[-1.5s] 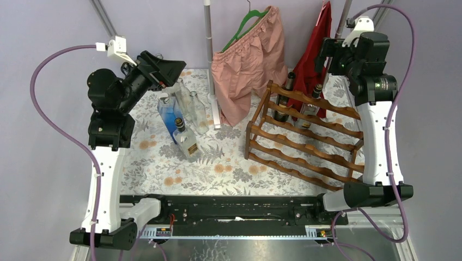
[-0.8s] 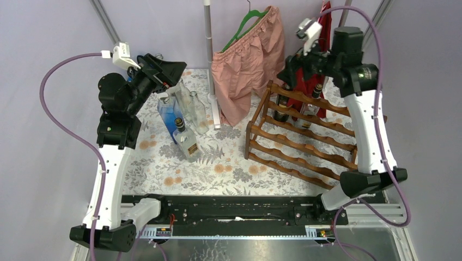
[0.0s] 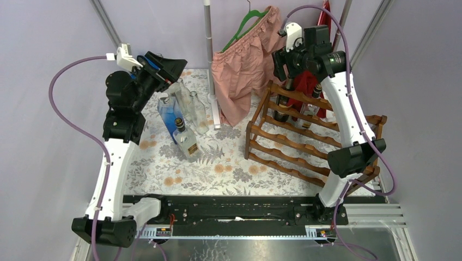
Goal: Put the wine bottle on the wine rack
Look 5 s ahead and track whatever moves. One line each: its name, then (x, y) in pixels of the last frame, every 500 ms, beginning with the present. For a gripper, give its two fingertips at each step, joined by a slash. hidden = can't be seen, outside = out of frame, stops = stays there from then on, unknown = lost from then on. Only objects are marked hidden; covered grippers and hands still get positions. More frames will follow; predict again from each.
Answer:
dark green wine bottle: (284, 99) (284, 99) (284, 99) (285, 92) (273, 83) (253, 95) (235, 120) (213, 150) (206, 157) stops
robot's left gripper: (173, 69)/(186, 59) (176, 70)/(188, 61) (176, 71)/(189, 62) (186, 69)/(197, 64) (195, 67)/(208, 68) (195, 75)/(210, 80) (169, 57)/(190, 65) (160, 61)/(182, 70) (158, 67)/(181, 75) (160, 67)/(183, 75) (171, 64)/(191, 69)
robot's right gripper: (274, 73)/(290, 64) (284, 75)/(298, 70) (285, 76)/(291, 74) (285, 74)/(291, 72) (273, 53)/(279, 50) (243, 71)/(247, 66) (223, 98)/(224, 91) (197, 134)/(197, 127) (193, 150)/(191, 141) (195, 130)/(195, 105) (271, 72)/(287, 62)

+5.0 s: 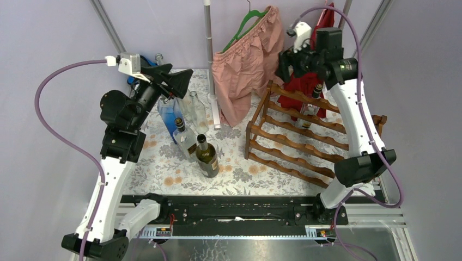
clear labelled liquor bottle: (309, 110) (309, 110) (309, 110) (309, 110) (309, 110) (306, 107) (290, 94) hidden (246, 106) (235, 125) (224, 135)
robot's right gripper: (275, 72)/(291, 63) (315, 82)/(332, 78) (299, 87)/(314, 78) (311, 90)/(325, 86) (312, 89)/(320, 88) (310, 87)/(316, 85) (284, 77)/(289, 72) (261, 70)/(266, 66) (240, 88)/(244, 83) (227, 108)/(230, 102) (219, 119)/(222, 109)

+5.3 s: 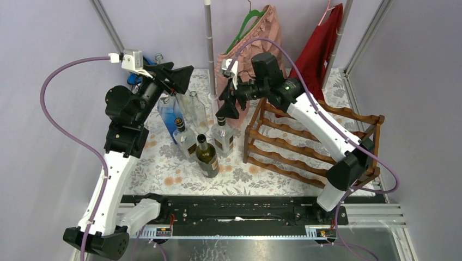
wooden wine rack: (311, 139) (311, 139) (310, 137) (306, 125) (300, 115) (294, 106) (292, 103) stops
robot's left gripper: (173, 62)/(193, 65) (176, 64)/(195, 67) (189, 64)/(206, 70) (188, 64)/(204, 72) (187, 64)/(203, 71) (191, 64)/(207, 69) (192, 63)/(208, 68) (206, 57)/(220, 63) (205, 59)/(219, 66) (193, 68)/(206, 78) (200, 76)/(212, 85)
robot's right gripper: (216, 115)/(219, 99) (274, 90)/(285, 73) (311, 116)/(323, 102) (315, 100)/(319, 94) (307, 82)/(310, 77) (303, 73)/(306, 69) (298, 71)/(311, 59) (292, 66)/(309, 52) (309, 9)/(311, 16) (318, 39)/(314, 47) (319, 28)/(314, 43)

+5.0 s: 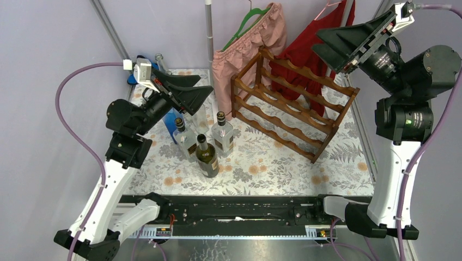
robot's left gripper: (201, 76)/(213, 86) (205, 78)/(216, 88) (206, 80)/(217, 91) (203, 82)/(214, 94) (201, 85)/(214, 96) (201, 106)/(219, 114) (215, 108)/(234, 118) (210, 107)/(230, 117) (189, 132)/(210, 142) (198, 140)/(211, 146) (200, 138)/(212, 144)
robot's right gripper: (319, 30)/(314, 44) (323, 35)/(315, 46) (324, 36)/(314, 46) (324, 32)/(318, 39) (304, 70)/(315, 59) (297, 114)/(311, 98) (292, 117)/(305, 101) (290, 119)/(301, 103) (289, 119)/(299, 104) stops

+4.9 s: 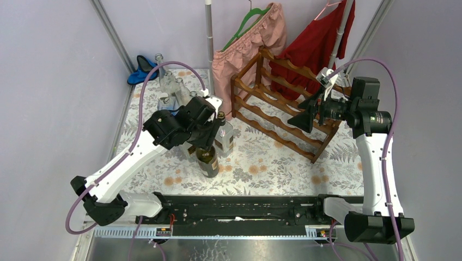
dark green wine bottle: (206, 157) (206, 157) (206, 157) (222, 163) (247, 165) (257, 163) (259, 163) (261, 165) (263, 168) (266, 169) (272, 168)
robot's left gripper: (200, 138)/(212, 144) (200, 138)/(212, 144) (203, 141)/(211, 145) (211, 145)/(217, 149) (241, 147)/(247, 149) (246, 143)/(252, 145) (247, 143)/(252, 144) (245, 147)/(250, 147) (240, 157)/(244, 156) (242, 172)/(246, 171) (244, 170)/(247, 170)
robot's right gripper: (288, 121)/(298, 106) (288, 121)/(298, 106) (288, 121)/(298, 107) (287, 125)/(296, 110) (266, 156)/(267, 137) (257, 166)/(258, 147) (258, 172)/(260, 153) (258, 173)/(259, 153) (259, 163)/(258, 140) (261, 153)/(263, 130) (263, 145)/(267, 122)

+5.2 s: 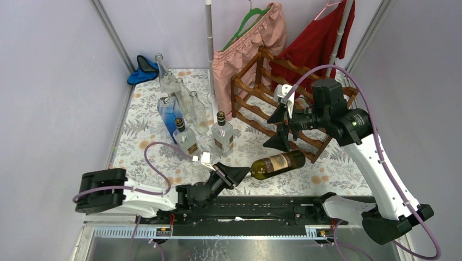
dark green wine bottle: (275, 166) (280, 164) (284, 162) (287, 161) (288, 160) (292, 156) (296, 152) (299, 148) (302, 144) (304, 141) (306, 138)
robot's left gripper: (247, 170)/(250, 169) (253, 171)/(255, 169) (255, 169)/(257, 167) (260, 170)/(262, 167) (260, 168)/(262, 166) (268, 166)/(270, 163) (274, 164)/(276, 162) (279, 160)/(281, 158) (283, 156)/(285, 153) (288, 152)/(289, 150) (291, 149)/(291, 146)
robot's right gripper: (263, 144)/(267, 122) (265, 145)/(270, 122) (266, 145)/(271, 122) (267, 147)/(272, 123) (269, 148)/(273, 124) (270, 151)/(274, 127) (272, 154)/(276, 130) (273, 157)/(277, 132) stops

